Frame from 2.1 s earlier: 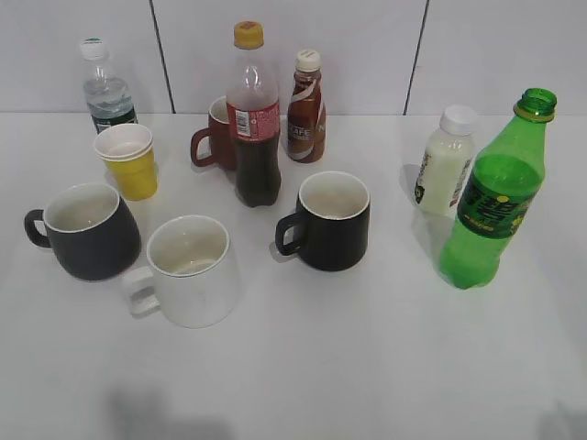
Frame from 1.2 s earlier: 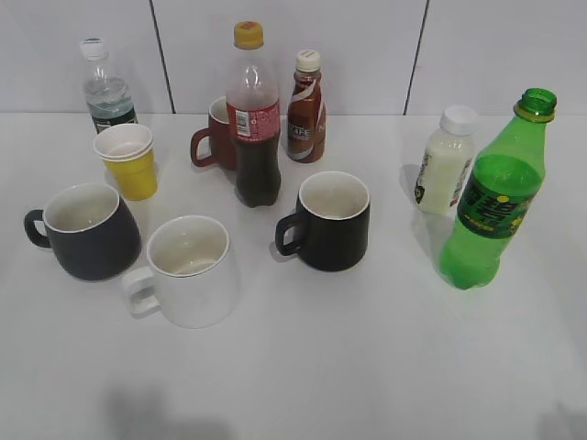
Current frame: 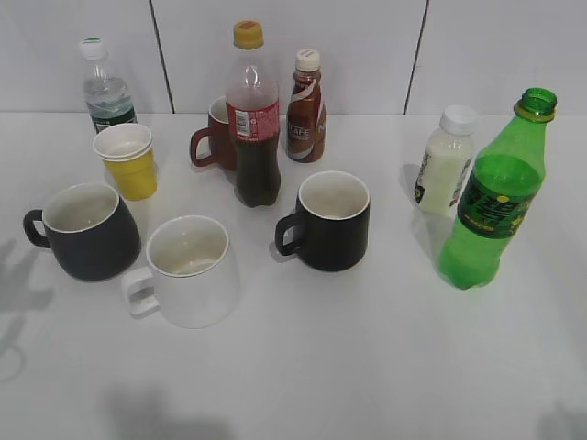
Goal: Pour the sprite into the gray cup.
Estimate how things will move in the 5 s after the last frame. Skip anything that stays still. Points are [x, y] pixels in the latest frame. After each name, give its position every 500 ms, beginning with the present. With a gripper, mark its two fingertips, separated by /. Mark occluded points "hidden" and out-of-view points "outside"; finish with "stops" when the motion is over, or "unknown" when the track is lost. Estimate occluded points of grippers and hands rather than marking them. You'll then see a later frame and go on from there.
gray mug: [87, 231] [87, 231] [89, 231] [96, 230] [96, 232] [68, 207] [53, 189] [52, 184] [54, 180] [119, 189] [233, 198]
green Sprite bottle: [495, 194] [495, 194] [495, 194] [495, 194] [495, 194] [495, 194] [494, 194] [492, 193] [490, 191] [465, 163] [404, 99]
robot's left gripper: outside outside/[19, 245] [27, 234]/[47, 236] [42, 217]/[61, 220] [61, 214]/[64, 215] [16, 184]/[20, 185] outside outside outside/[3, 154] [69, 155]/[74, 157] [191, 153]/[196, 156]
robot's right gripper: outside outside outside outside outside outside [537, 229]/outside [484, 251]/[551, 242] [446, 221]/[502, 216] [451, 210]/[483, 197] [405, 122]/[429, 87]

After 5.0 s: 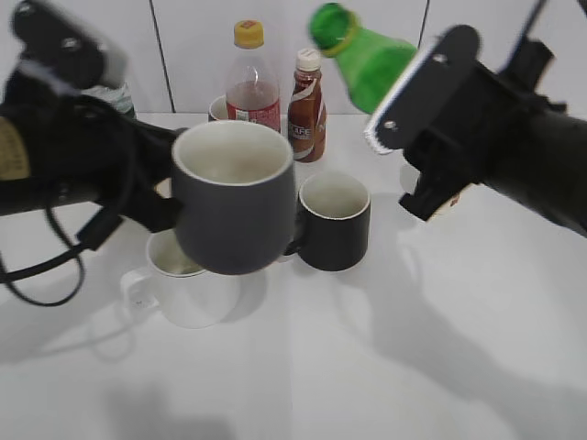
gray mug: [229, 196] [253, 209] [247, 205] [244, 204] [242, 202] [242, 192] [196, 163] [85, 155] [82, 209] [87, 232] [86, 239]
green Sprite bottle: [405, 101] [389, 82] [384, 76] [382, 70] [379, 64] [376, 68] [428, 87] [554, 110] [545, 142] [541, 141] [535, 149]
robot's left gripper: [186, 150]/[190, 154] [214, 165]/[218, 168] [198, 147]/[202, 150] [193, 156]/[197, 160] [192, 157]/[197, 160] [199, 144]/[203, 148] [169, 111]/[174, 114] [3, 147]/[8, 148] [34, 206]/[38, 206] [35, 223]/[41, 224] [19, 248]/[38, 250]
robot's right gripper: [409, 128]/[434, 94] [408, 85]/[422, 42] [421, 68]/[428, 24] [423, 33]/outside [423, 31]/outside [389, 87]/[401, 44] [401, 94]/[435, 68] [529, 138]/[566, 135] [508, 159]/[543, 157] [506, 156]/[542, 153] [501, 167]/[535, 164]

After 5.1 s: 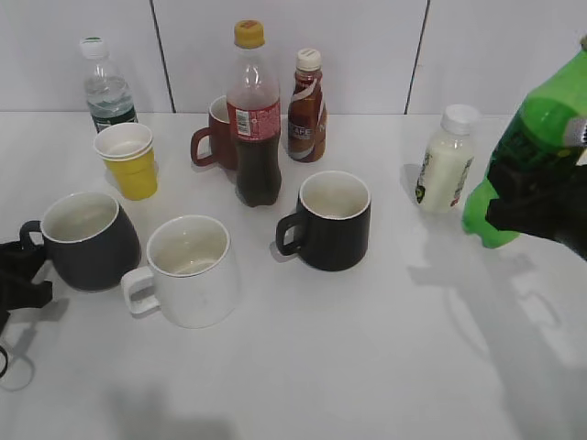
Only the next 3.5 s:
green Sprite bottle: [534, 150] [517, 180] [505, 189] [493, 189] stops
robot's left gripper: [17, 251]/[38, 254] [8, 248]/[32, 251] outside/[3, 196] outside outside stops
robot's right gripper: [498, 172]/[533, 170] [481, 220]/[513, 217] [473, 183]/[528, 176] [524, 64]/outside outside outside stops

